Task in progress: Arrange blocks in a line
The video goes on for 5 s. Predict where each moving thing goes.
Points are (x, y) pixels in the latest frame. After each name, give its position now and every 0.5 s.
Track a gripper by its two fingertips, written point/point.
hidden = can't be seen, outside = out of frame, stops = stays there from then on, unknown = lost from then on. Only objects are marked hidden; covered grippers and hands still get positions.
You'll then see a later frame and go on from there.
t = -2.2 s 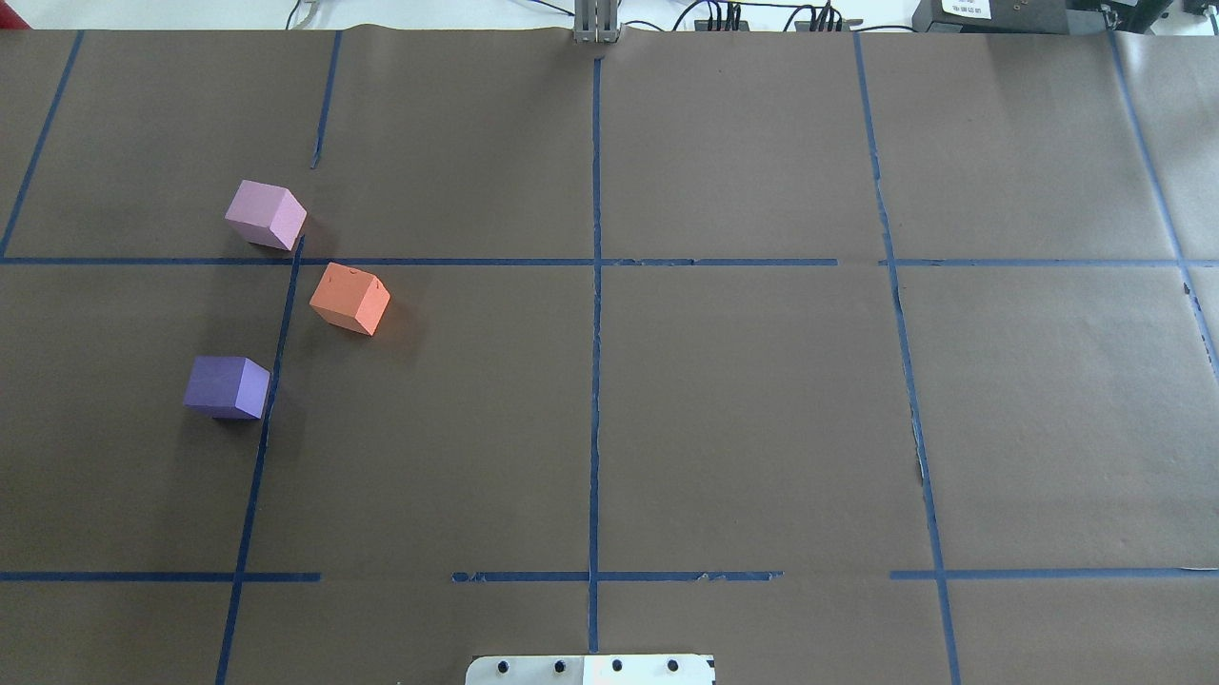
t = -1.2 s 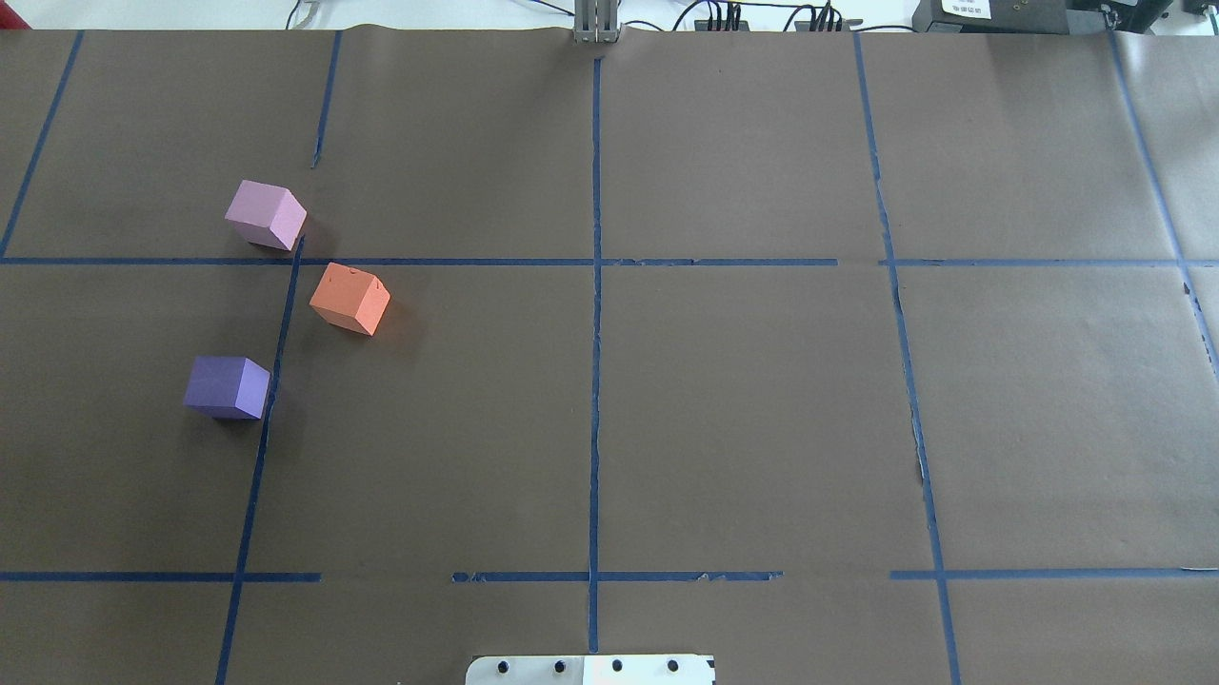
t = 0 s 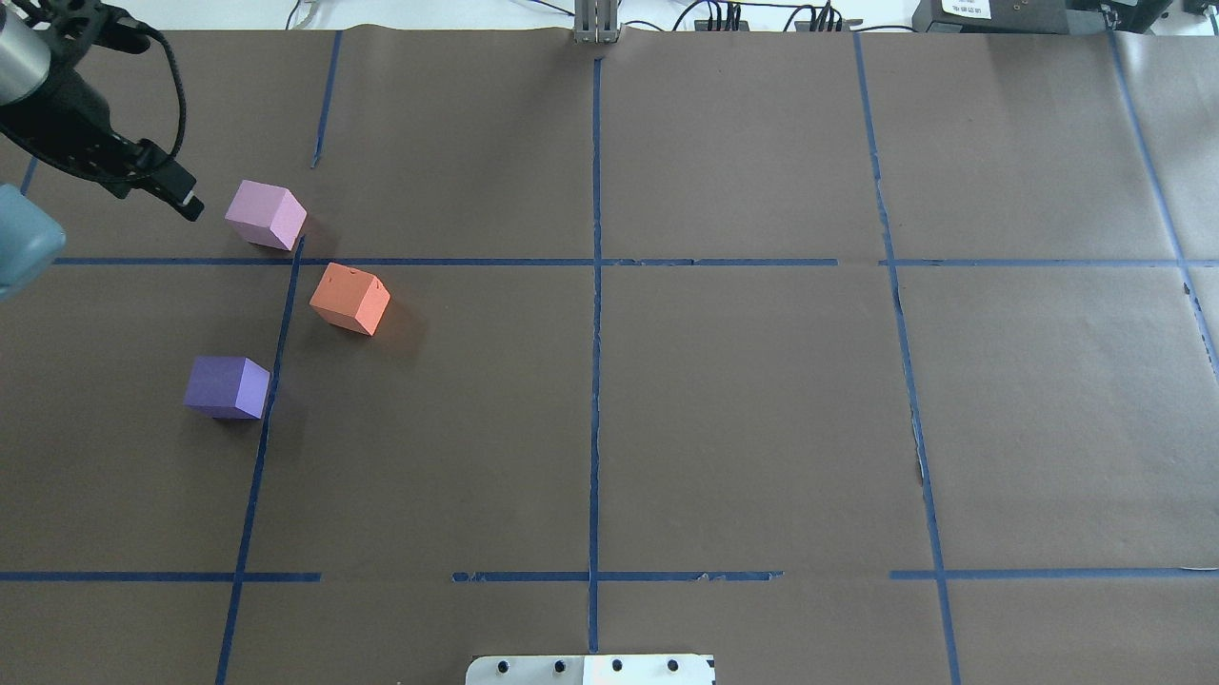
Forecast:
robot's left gripper: (119, 191)/(185, 213) (206, 210)/(271, 232) (267, 253)/(331, 269) (286, 269)/(353, 281) (297, 279)/(363, 288) (301, 283)/(368, 293) (307, 290)/(372, 299) (319, 302)/(382, 311) (324, 304)/(387, 313) (325, 299)/(388, 308) (333, 296)/(384, 304)

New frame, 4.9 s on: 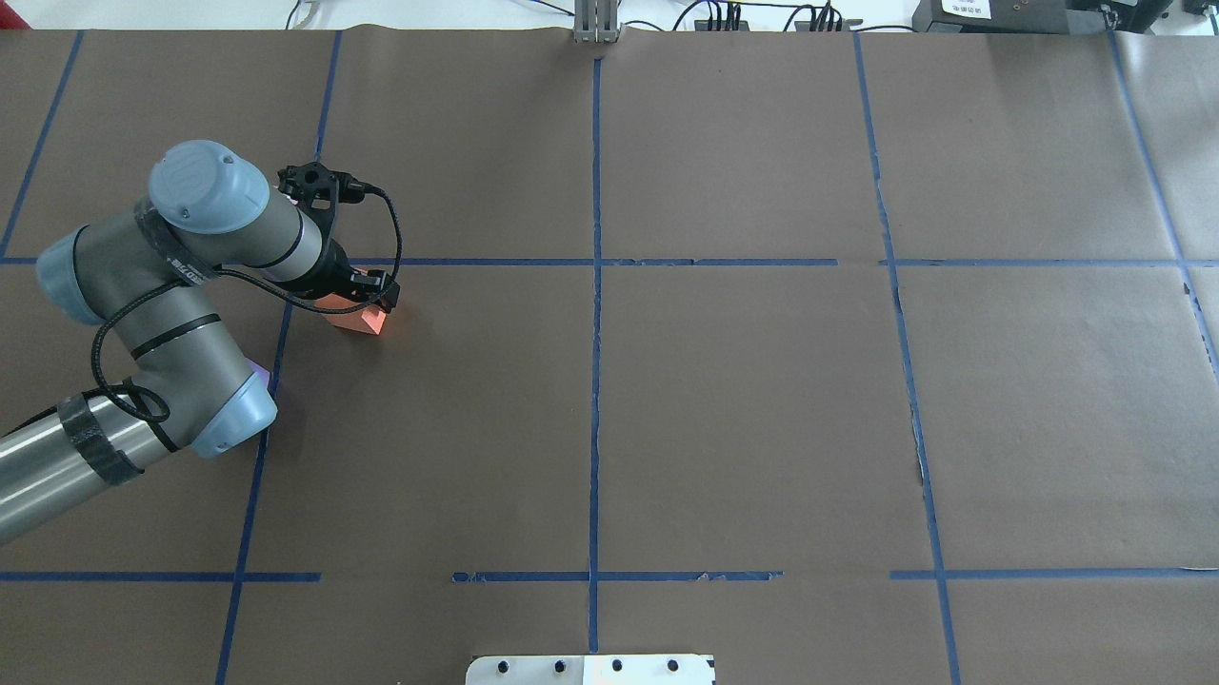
orange block: (354, 301) (345, 277) (309, 246) (222, 251) (158, 257) (183, 269) (208, 280) (234, 290) stops
robot's left gripper: (329, 296)/(387, 305) (331, 274)/(371, 280) (293, 236)/(339, 242) (184, 229)/(230, 238) (137, 253)/(181, 258) (153, 255)/(196, 253) (193, 281)/(234, 279) (219, 289)/(259, 287) (232, 301)/(271, 300) (225, 299)/(264, 298) (221, 299)/(261, 300)

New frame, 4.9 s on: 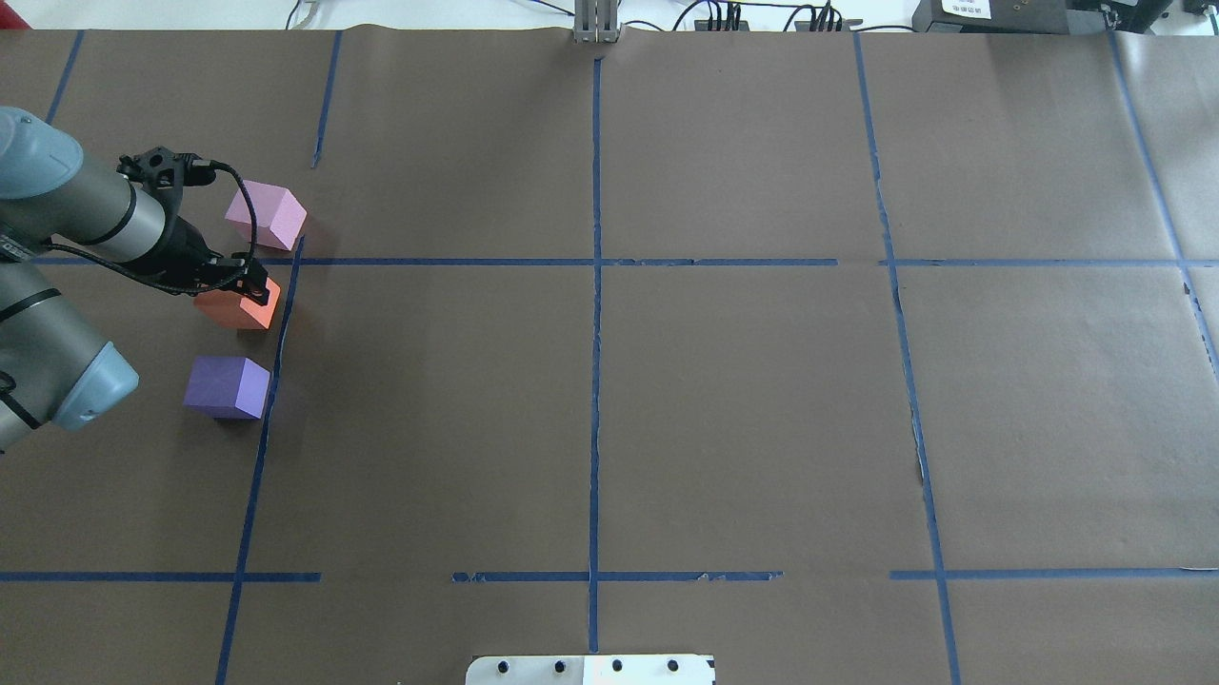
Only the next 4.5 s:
robot's left gripper: (222, 299)/(262, 299) (217, 302)/(258, 302) (204, 298)/(267, 298) (189, 265)/(254, 265) (91, 199)/(162, 210) outside outside outside outside outside

